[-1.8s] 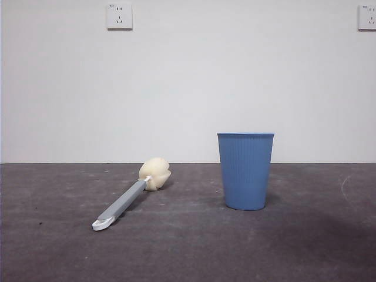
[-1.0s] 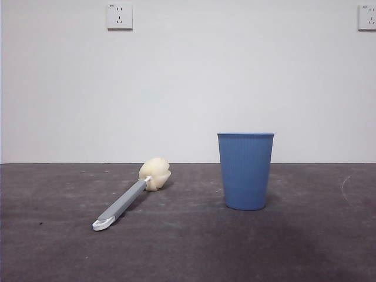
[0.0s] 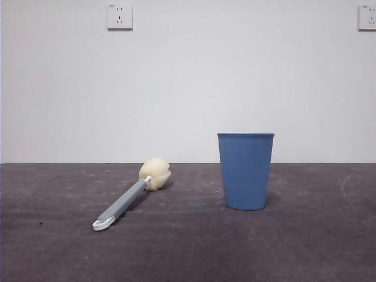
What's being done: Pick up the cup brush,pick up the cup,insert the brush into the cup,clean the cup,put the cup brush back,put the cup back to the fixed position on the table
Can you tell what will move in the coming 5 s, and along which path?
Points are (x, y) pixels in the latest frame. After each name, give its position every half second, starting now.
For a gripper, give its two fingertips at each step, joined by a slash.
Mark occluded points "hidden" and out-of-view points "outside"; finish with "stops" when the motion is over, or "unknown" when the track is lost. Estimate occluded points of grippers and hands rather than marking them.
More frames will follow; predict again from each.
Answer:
sponge cup brush with grey handle: (134, 192) (134, 192) (134, 192) (134, 192) (134, 192) (134, 192) (134, 192) (141, 192) (149, 188) (140, 149) (111, 57)
left gripper: outside outside outside (18, 71)/(60, 31) (74, 142)/(130, 131) (80, 193)/(140, 193) (79, 212)/(141, 216) (92, 217)/(134, 222) (105, 214)/(121, 218) (93, 169)/(109, 173) (56, 74)/(70, 77)

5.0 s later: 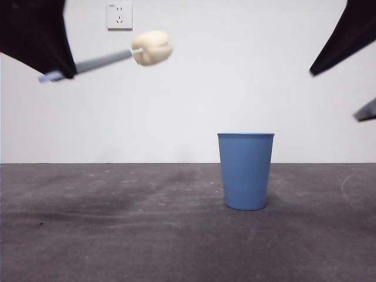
sponge cup brush with grey handle: (112, 58) (100, 53) (95, 55) (94, 56) (94, 56) (93, 64) (102, 76) (114, 90) (131, 117) (171, 112) (191, 118)
blue ribbed plastic cup: (246, 170) (246, 170) (246, 170) (246, 170) (246, 167) (257, 147) (286, 122) (302, 103) (291, 106) (281, 113) (270, 114)
left gripper: (56, 74)/(71, 77) (39, 68)/(53, 71) (31, 69)/(45, 73) (29, 70)/(43, 73) (29, 70)/(43, 73) (19, 76)/(32, 80) (6, 86)/(16, 91) (1, 98)/(7, 104) (24, 119)/(31, 125) (78, 115)/(84, 120) (97, 130)/(103, 135)
right gripper: (311, 73)/(355, 118) (265, 133)/(310, 158) (234, 169)/(277, 180) (221, 182)/(263, 189) (221, 187)/(254, 192) (235, 172)/(265, 176) (284, 157)/(303, 148) (325, 141)/(325, 116) (326, 131)/(312, 101) (320, 132)/(300, 101) (310, 134)/(288, 101)

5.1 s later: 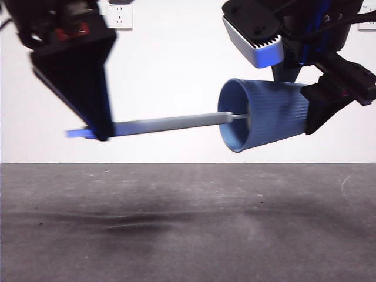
sponge cup brush with grey handle: (194, 120) (117, 112) (169, 113) (189, 122) (115, 117) (52, 89) (80, 81) (111, 157) (114, 180) (117, 186) (116, 186)
blue ribbed plastic cup: (267, 113) (266, 114) (264, 114) (263, 113) (262, 114) (254, 96) (231, 29) (258, 4) (264, 0) (268, 0) (266, 19)
left gripper: (99, 135)/(105, 140) (2, 107)/(2, 112) (72, 119)/(78, 124) (92, 136)/(98, 141) (0, 120)/(0, 125) outside (12, 92)/(24, 95) (67, 172)/(82, 177) (79, 198)/(95, 204) (84, 207)/(101, 213) (66, 185)/(125, 187)
right gripper: (308, 134)/(286, 101) (306, 135)/(284, 102) (304, 135)/(283, 102) (303, 136)/(283, 103) (301, 137)/(283, 104) (283, 124)/(280, 97) (214, 63)/(262, 61) outside outside outside (241, 29)/(288, 40)

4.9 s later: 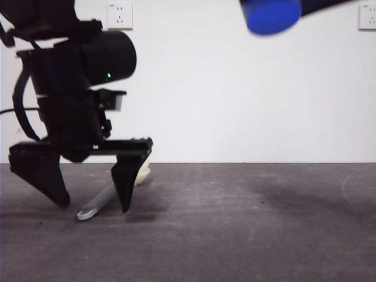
blue ribbed plastic cup: (267, 0) (259, 91) (256, 144) (258, 157) (261, 168) stops
left gripper: (65, 207)/(125, 212) (67, 97)/(123, 88) (29, 43)/(86, 24) (31, 43)/(88, 25) (32, 44)/(89, 25) (29, 46)/(85, 27) (22, 50)/(77, 34) (32, 53)/(81, 26) (50, 46)/(87, 7) (56, 42)/(88, 0) (49, 33)/(81, 0)
right gripper: (241, 5)/(291, 18) (238, 123)/(276, 125) (237, 171)/(272, 173) (240, 183)/(274, 185) (239, 192)/(270, 193) (250, 200)/(295, 202) (296, 110)/(349, 130) outside outside outside outside

